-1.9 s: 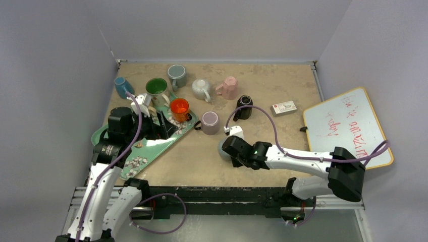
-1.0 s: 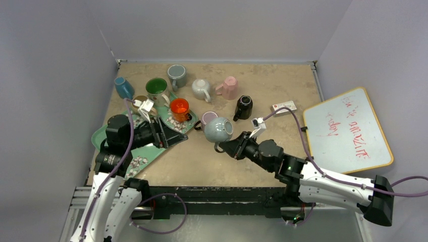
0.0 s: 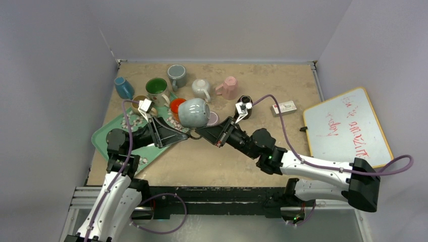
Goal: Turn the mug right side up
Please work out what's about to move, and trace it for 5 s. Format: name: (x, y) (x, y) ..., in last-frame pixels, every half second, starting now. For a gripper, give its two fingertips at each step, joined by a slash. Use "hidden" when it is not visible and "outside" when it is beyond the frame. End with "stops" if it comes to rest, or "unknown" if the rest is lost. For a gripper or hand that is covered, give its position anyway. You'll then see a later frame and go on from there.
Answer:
round grey-blue mug: (194, 114) (186, 114) (183, 113) (182, 113) (184, 117) (185, 122) (182, 126) (166, 130) (159, 133) (162, 129) (164, 125)
robot's left gripper: (188, 135)/(186, 135) (189, 133)/(187, 133) (191, 135)/(189, 135) (191, 136)/(190, 136) (192, 140)/(191, 140) (193, 142)/(193, 142) (191, 143)/(191, 142) (171, 144)/(172, 142) (161, 147)/(163, 145) (164, 141)/(167, 140) (166, 137)/(169, 135)
robot's right gripper: (197, 129)/(197, 129) (189, 129)/(189, 129) (186, 129)/(187, 129) (185, 129)/(186, 129) (186, 135)/(187, 134) (197, 137)/(201, 134) (205, 137)/(211, 134) (211, 138)/(219, 136) (215, 138)/(222, 135) stops

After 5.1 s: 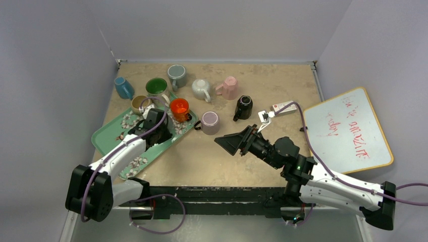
black mug: (244, 108) (244, 108) (244, 108) (244, 108) (244, 108) (244, 108) (244, 108) (243, 107) (243, 109) (247, 118) (248, 120)
robot's left gripper: (166, 137)/(169, 135) (167, 133)/(172, 130) (167, 131)/(173, 128) (164, 126)/(175, 121) (168, 125)/(183, 124) (162, 130)/(178, 132) stops
robot's right gripper: (216, 139)/(224, 136) (216, 139)/(224, 136) (217, 139)/(225, 137) (218, 142)/(231, 141) (222, 134)/(241, 136) (229, 121)/(240, 123) (237, 110)/(246, 113) (236, 109)/(243, 111) (238, 111)/(240, 112) (244, 123)/(246, 124) (244, 126)/(250, 128)

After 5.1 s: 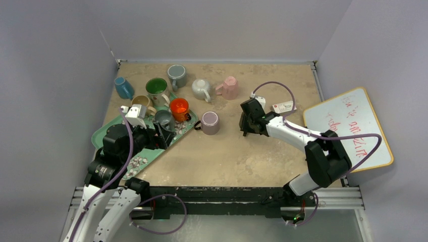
black mug: (248, 121) (247, 120) (247, 118) (247, 118) (250, 121) (250, 122) (240, 119) (226, 120) (209, 119) (201, 115) (196, 113)
robot's left gripper: (159, 130)/(175, 132) (158, 130)/(175, 132) (158, 130)/(175, 132) (158, 130)/(175, 132) (159, 130)/(175, 132) (159, 130)/(175, 132) (178, 133)/(188, 134) (192, 134)/(195, 135) (196, 135)/(195, 134) (196, 131)/(194, 131) (196, 129)/(194, 129)
robot's right gripper: (244, 127)/(250, 128) (245, 126)/(250, 127) (246, 123)/(250, 124) (246, 125)/(249, 125) (249, 129)/(252, 130) (251, 130)/(253, 131) (239, 127)/(241, 128) (222, 128)/(223, 129) (206, 130)/(207, 130) (198, 127)/(198, 127) (194, 126)/(194, 126)

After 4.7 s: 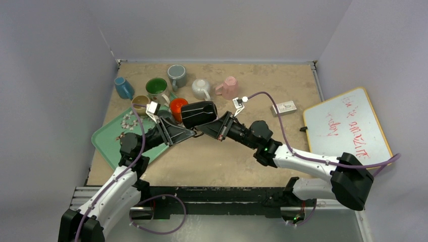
black mug: (199, 114) (195, 113) (193, 112) (196, 115) (196, 121) (194, 127) (191, 129) (172, 118) (145, 115) (129, 115) (120, 117)
robot's left gripper: (196, 131)/(194, 131) (196, 129)/(194, 129) (196, 129)/(195, 129) (196, 130)/(195, 129) (197, 138)/(196, 138) (195, 143)/(195, 142) (194, 144)/(194, 143) (179, 133)/(180, 132) (152, 128)/(155, 127) (135, 124)/(137, 123) (120, 122)/(122, 120)
robot's right gripper: (197, 127)/(198, 127) (193, 126)/(194, 126) (192, 125)/(193, 125) (192, 124)/(193, 124) (196, 133)/(198, 133) (199, 136)/(205, 136) (212, 134)/(218, 134) (216, 135)/(224, 136) (222, 136)/(230, 137) (228, 140)/(236, 140) (233, 143)/(242, 142)

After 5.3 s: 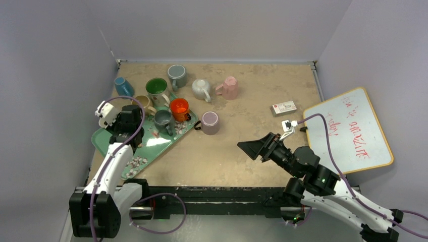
lilac mug with black handle: (209, 123) (209, 123) (209, 123) (209, 123) (209, 123) (209, 123) (209, 123) (209, 123) (210, 123) (215, 127) (217, 129)
robot's left gripper: (116, 126)/(118, 124) (120, 121)/(121, 119) (124, 116)/(126, 114) (126, 118)/(131, 114) (125, 115)/(137, 104) (150, 106)/(161, 102) (180, 106)/(190, 106) (195, 115)/(205, 116) (201, 117)/(211, 118) (212, 134)/(221, 135) (206, 126)/(217, 128)
robot's right gripper: (238, 143)/(247, 142) (239, 142)/(248, 142) (239, 141)/(250, 140) (240, 141)/(250, 139) (242, 141)/(256, 141) (234, 143)/(251, 145) (235, 139)/(250, 142) (238, 140)/(253, 143) (240, 142)/(254, 145) (240, 142)/(255, 146) (234, 144)/(250, 147)

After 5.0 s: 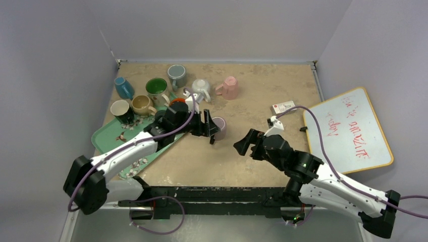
robot's left gripper: (209, 128)/(219, 129) (169, 120)/(186, 126) (150, 131)/(169, 137) (150, 132)/(169, 138) (150, 131)/(169, 138) (150, 132)/(169, 138) (150, 132)/(169, 138) (150, 133)/(169, 139) (150, 132)/(169, 138) (161, 136)/(177, 139) (184, 142)/(198, 145)
robot's right gripper: (235, 144)/(251, 147) (220, 141)/(233, 143) (207, 138)/(219, 139) (209, 137)/(220, 138) (216, 134)/(223, 135) (216, 134)/(223, 135) (217, 133)/(223, 134) (219, 132)/(220, 133) (219, 137)/(221, 137) (217, 137)/(218, 138) (212, 133)/(213, 133)

